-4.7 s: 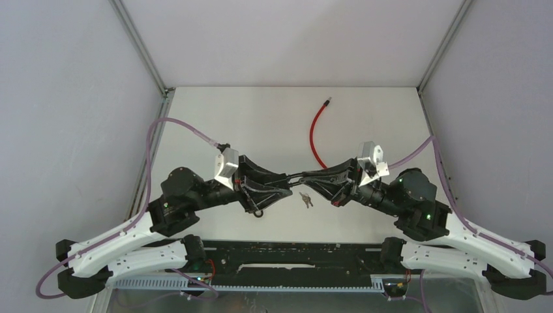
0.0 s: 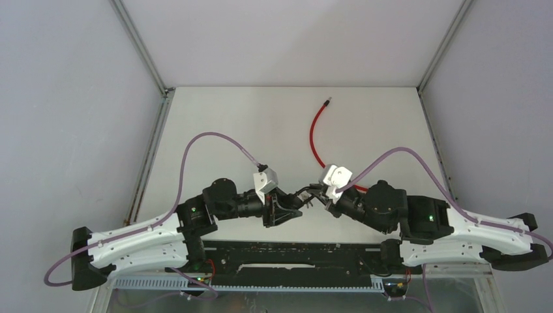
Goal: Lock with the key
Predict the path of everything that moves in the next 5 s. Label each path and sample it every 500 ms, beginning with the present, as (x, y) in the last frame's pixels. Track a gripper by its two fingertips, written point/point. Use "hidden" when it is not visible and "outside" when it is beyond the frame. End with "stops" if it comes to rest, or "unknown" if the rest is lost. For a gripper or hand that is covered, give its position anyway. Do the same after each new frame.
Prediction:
black padlock: (296, 199) (296, 198) (296, 198) (291, 204) (286, 210) (284, 212) (283, 207) (284, 201) (286, 198) stops
robot's left gripper: (300, 205)/(302, 213) (301, 205)/(303, 213) (299, 206)/(301, 214) (295, 211)/(297, 219) (288, 219)/(291, 227) (284, 218)/(287, 225) (287, 212)/(290, 219) (286, 201)/(290, 209) (289, 198)/(293, 206) stops
robot's right gripper: (308, 186)/(309, 186) (309, 185)/(309, 185) (307, 187)/(307, 186) (300, 194)/(300, 194) (292, 203)/(292, 203) (291, 204)/(291, 204) (296, 200)/(296, 200) (295, 194)/(295, 194) stops

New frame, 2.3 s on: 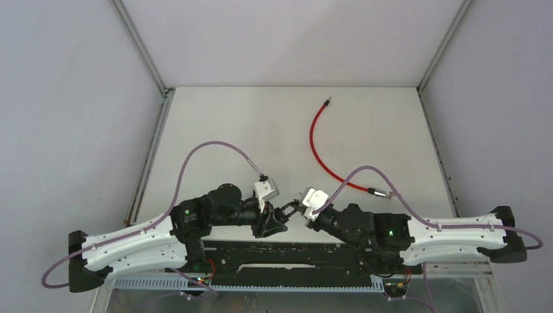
black padlock: (284, 213) (283, 209) (284, 203) (286, 199) stops
robot's left gripper: (285, 220)/(288, 227) (286, 215)/(289, 222) (287, 204)/(290, 211) (288, 200)/(291, 207) stops
robot's right gripper: (291, 204)/(291, 204) (294, 202)/(294, 202) (296, 196)/(296, 196) (296, 192)/(297, 192) (298, 193)/(298, 193) (300, 195)/(300, 195) (300, 193)/(300, 193) stops

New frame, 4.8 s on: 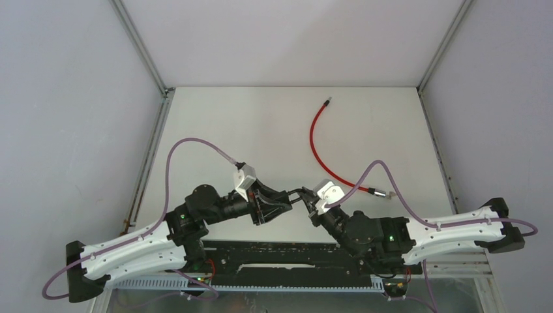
robot's left gripper: (291, 198)/(293, 206) (290, 198)/(293, 205) (291, 201)/(295, 207) (289, 212)/(292, 218) (289, 210)/(291, 217) (285, 186)/(289, 205) (273, 178)/(278, 199) (261, 172)/(266, 193) (276, 180)/(277, 200) (298, 194)/(298, 198) (301, 199)/(301, 204)
robot's right gripper: (297, 193)/(297, 193) (296, 191)/(296, 191) (296, 193)/(296, 193) (286, 204)/(286, 204) (287, 203)/(287, 203) (286, 202)/(286, 202) (293, 196)/(293, 196) (298, 177)/(298, 177) (296, 177)/(296, 177) (291, 179)/(291, 179) (303, 185)/(308, 172)

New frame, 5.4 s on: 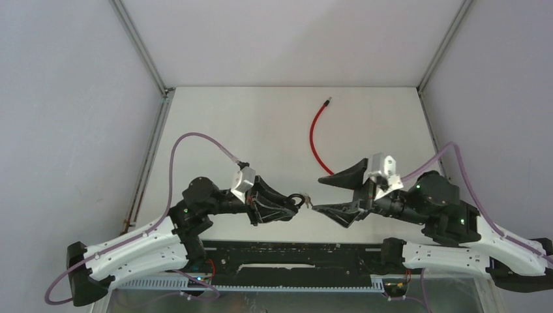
black padlock: (289, 206) (288, 214) (286, 220) (283, 214) (279, 206) (275, 204) (271, 205) (270, 205) (273, 204) (277, 204) (283, 204)
robot's left gripper: (295, 205)/(295, 211) (292, 219)/(291, 225) (291, 221)/(290, 227) (290, 218)/(289, 230) (277, 191)/(278, 221) (274, 187)/(275, 213) (282, 190)/(282, 215) (285, 197)/(284, 216) (287, 201)/(286, 213) stops
robot's right gripper: (310, 205)/(315, 182) (293, 223)/(294, 207) (290, 224)/(290, 215) (289, 220)/(289, 220) (293, 202)/(293, 202) (292, 200)/(292, 200) (284, 202)/(284, 201) (283, 202)/(283, 202) (285, 201)/(285, 200) (288, 201)/(288, 200) (288, 205)/(288, 199)

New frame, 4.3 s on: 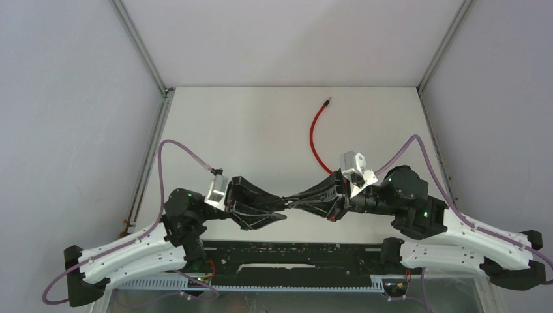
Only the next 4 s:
robot's right gripper: (287, 201)/(287, 201) (287, 201)/(287, 200) (295, 218)/(294, 196) (308, 207)/(308, 194) (299, 208)/(299, 202) (298, 208)/(298, 207) (297, 208)/(297, 207) (293, 212)/(293, 210) (291, 212)/(291, 211)

